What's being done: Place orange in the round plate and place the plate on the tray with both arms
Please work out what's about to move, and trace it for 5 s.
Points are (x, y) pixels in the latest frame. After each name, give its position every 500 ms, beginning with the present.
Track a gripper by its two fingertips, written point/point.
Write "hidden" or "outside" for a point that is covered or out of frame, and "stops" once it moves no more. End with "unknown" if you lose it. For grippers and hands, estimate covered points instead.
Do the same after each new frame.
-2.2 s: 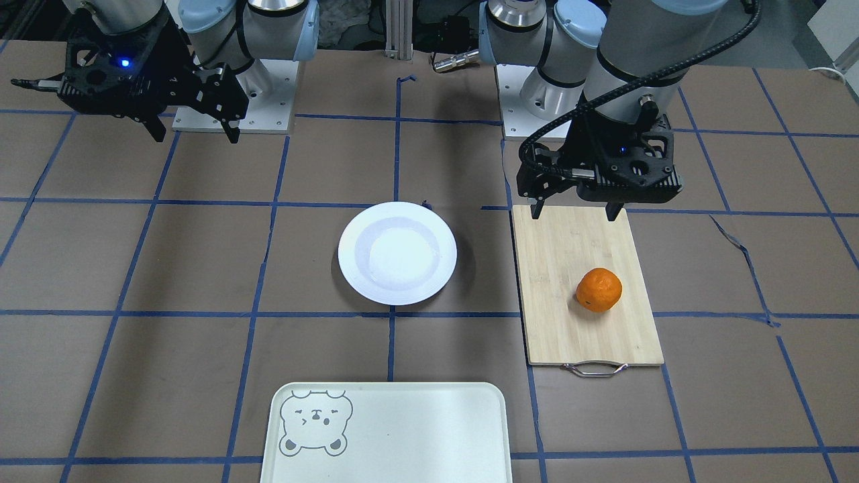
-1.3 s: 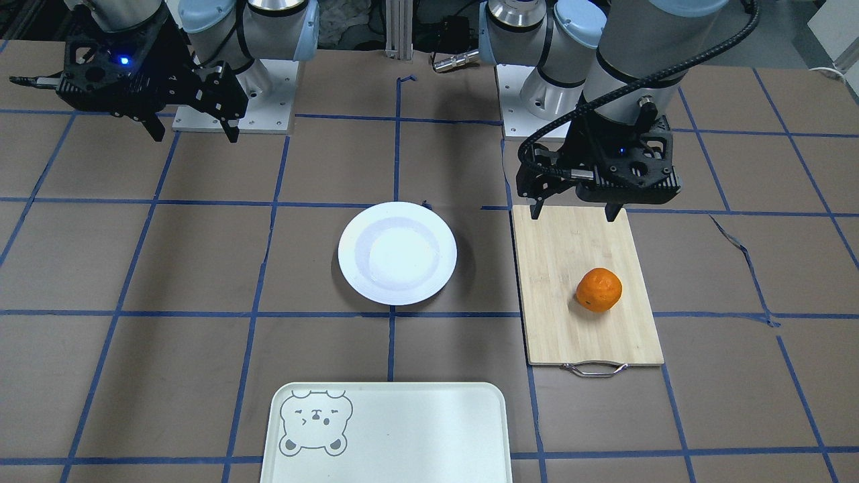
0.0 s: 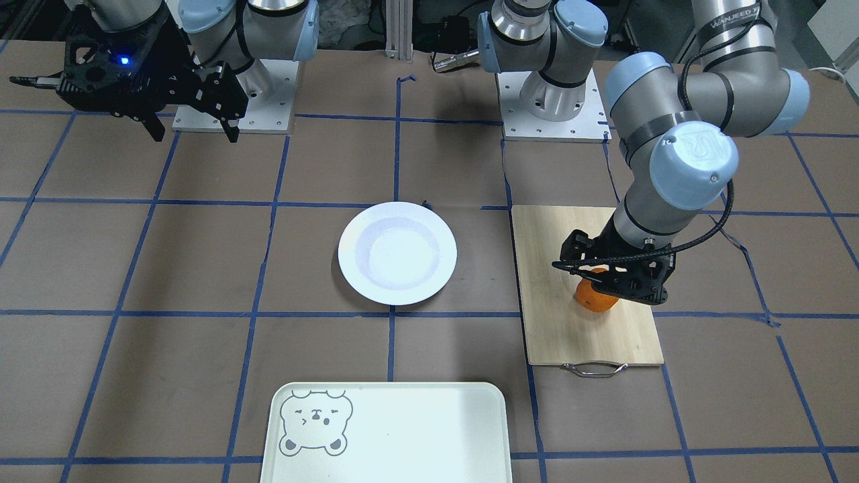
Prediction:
orange: (599, 290) (599, 290) (597, 289) (562, 283) (527, 277) (480, 261) (424, 237) (401, 232) (401, 238) stops
robot's left gripper: (628, 282)/(574, 269) (624, 294)/(577, 274) (612, 300)/(573, 278) (610, 303)/(576, 286) (573, 290)/(536, 279) (472, 257)/(435, 252) (422, 230)/(387, 224) (417, 240)/(383, 234) (423, 242)/(377, 234) (453, 204)/(401, 198) (541, 182)/(482, 180)
robot's right gripper: (234, 139)/(166, 138) (235, 139)/(167, 138) (235, 139)/(166, 139) (235, 139)/(167, 139) (236, 139)/(167, 139) (236, 139)/(168, 139) (235, 139)/(167, 138) (235, 140)/(167, 139) (239, 146)/(172, 145) (228, 166)/(164, 164) (225, 206)/(168, 210)

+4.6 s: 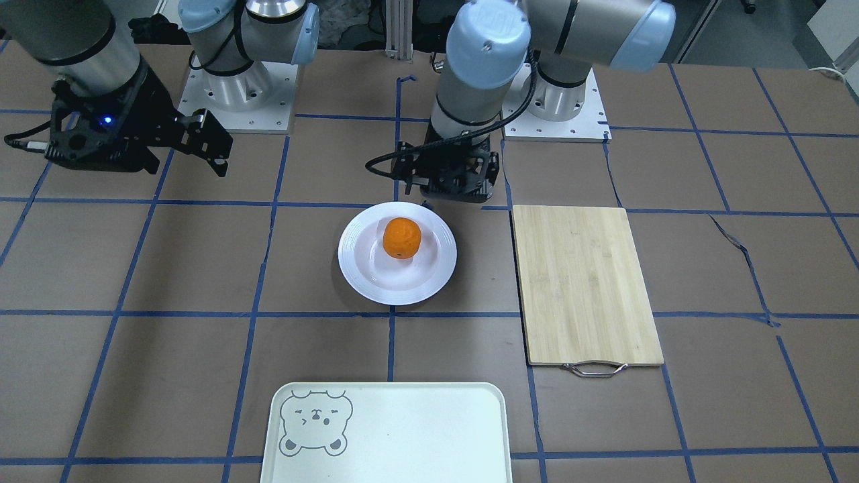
orange: (401, 239) (401, 239) (401, 239) (401, 239) (401, 239) (401, 239) (401, 239) (402, 238) (403, 242) (405, 262) (407, 281)
robot's left gripper: (465, 196)/(412, 191) (560, 182)/(500, 181) (602, 179)/(539, 183) stops
robot's right gripper: (224, 172)/(161, 170) (230, 217)/(174, 222) (285, 254)/(242, 262) (322, 266)/(287, 277) (353, 262)/(320, 276) (367, 260)/(335, 275) (371, 261)/(343, 274) (374, 262)/(351, 272) (375, 262)/(358, 269) (373, 262)/(370, 263) (373, 275)/(370, 277)

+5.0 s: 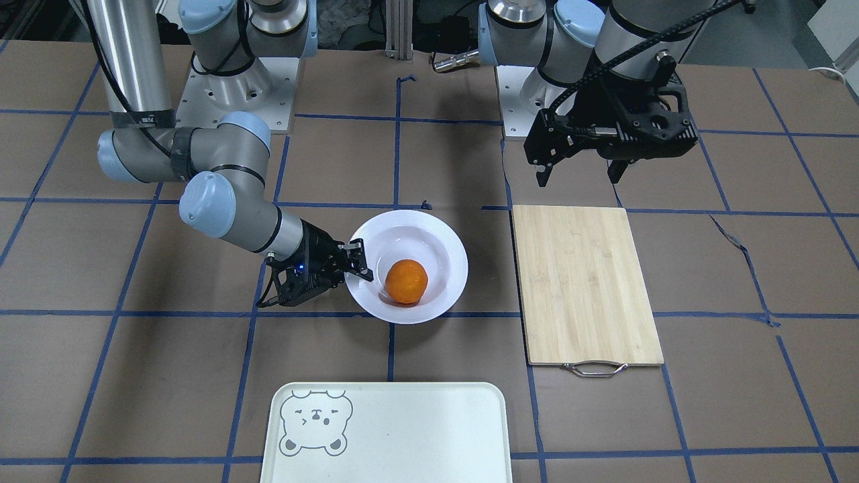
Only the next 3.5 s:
orange: (407, 282) (403, 335) (399, 389) (396, 431) (394, 462) stops
white round plate: (407, 266) (406, 318) (405, 371) (402, 408) (399, 431) stops
robot's right gripper: (373, 276)/(370, 277) (367, 312)/(364, 314) (365, 370)/(362, 371) (361, 426)/(357, 427) (358, 449)/(354, 449) (354, 450)/(322, 453) (306, 408)/(249, 409) (262, 279)/(198, 276)

